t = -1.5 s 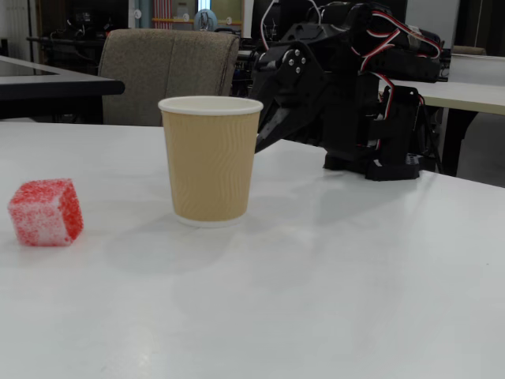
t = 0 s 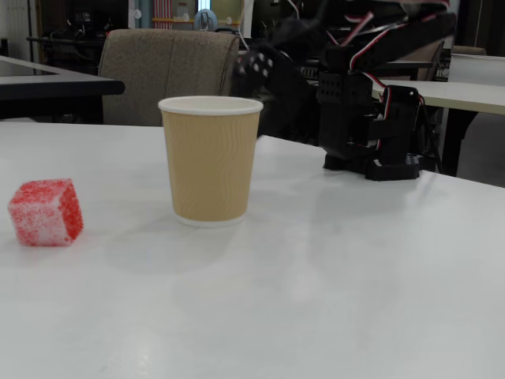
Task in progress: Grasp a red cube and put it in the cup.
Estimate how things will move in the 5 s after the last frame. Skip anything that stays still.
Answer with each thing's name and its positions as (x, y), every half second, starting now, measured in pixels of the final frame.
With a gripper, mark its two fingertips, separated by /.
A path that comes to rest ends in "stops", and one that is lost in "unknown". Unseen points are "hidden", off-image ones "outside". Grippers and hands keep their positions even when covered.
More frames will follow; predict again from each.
black robot gripper: (234, 146)/(232, 144) (174, 139)/(172, 136) (114, 132)/(111, 129) (75, 125)/(72, 122) (66, 119)/(64, 116) (58, 113)/(56, 110) (60, 115)/(58, 112) (98, 152)/(96, 148) (97, 152)/(95, 148) (96, 152)/(94, 148) (94, 162)/(92, 158)

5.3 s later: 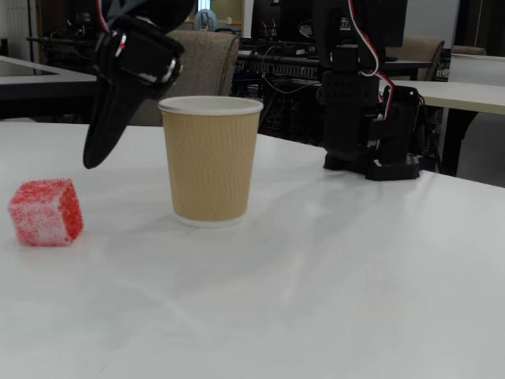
black robot gripper: (89, 167)/(87, 163) (92, 177)/(86, 172) (91, 181)/(81, 172) (89, 168)/(69, 166) (71, 193)/(50, 185) (67, 208)/(47, 194) (67, 219)/(49, 199) (67, 229)/(51, 204) (67, 228)/(46, 203) (66, 228)/(40, 201) (58, 226)/(36, 200)

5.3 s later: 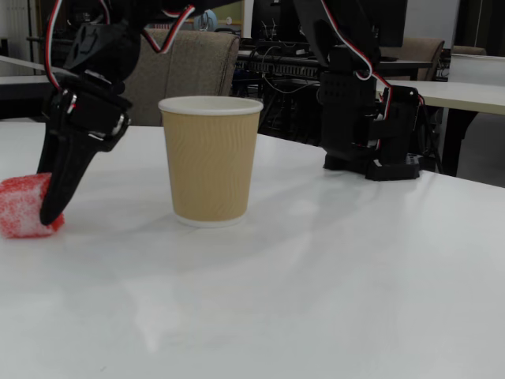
red cube: (28, 205) (21, 205) (13, 205) (13, 205) (13, 205) (12, 207) (9, 207) (21, 191) (62, 140) (111, 80) (143, 54)
black robot gripper: (46, 223)/(36, 199) (40, 223)/(30, 201) (37, 235)/(27, 209) (36, 229)/(17, 203) (40, 226)/(19, 199) (23, 221)/(5, 194) (8, 215)/(0, 192) (15, 198)/(8, 178) (57, 143)/(46, 127) (110, 77)/(95, 65) (143, 49)/(127, 39)

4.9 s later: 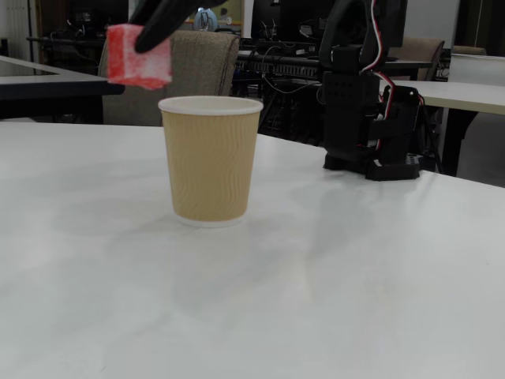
red cube: (140, 56) (154, 44) (170, 43) (185, 42) (201, 41) hidden hidden hidden hidden hidden hidden
black robot gripper: (140, 51)/(124, 41) (156, 39)/(139, 31) (173, 38)/(155, 33) (189, 37)/(170, 34) (206, 36)/(186, 36) (220, 36)/(185, 43) (208, 36)/(180, 43) (174, 55)/(172, 53) (185, 95)/(183, 92) (208, 124)/(206, 121) (228, 142)/(225, 138)

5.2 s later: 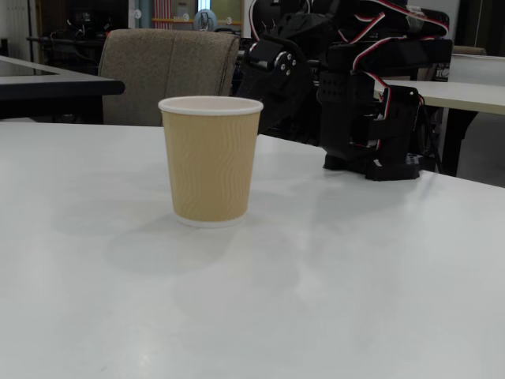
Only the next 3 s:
black robot gripper: (232, 148)/(230, 144) (247, 162)/(245, 159) (253, 163)/(250, 159) (258, 164)/(255, 160) (254, 161)/(251, 158) (249, 156)/(246, 153) (249, 155)/(245, 152)

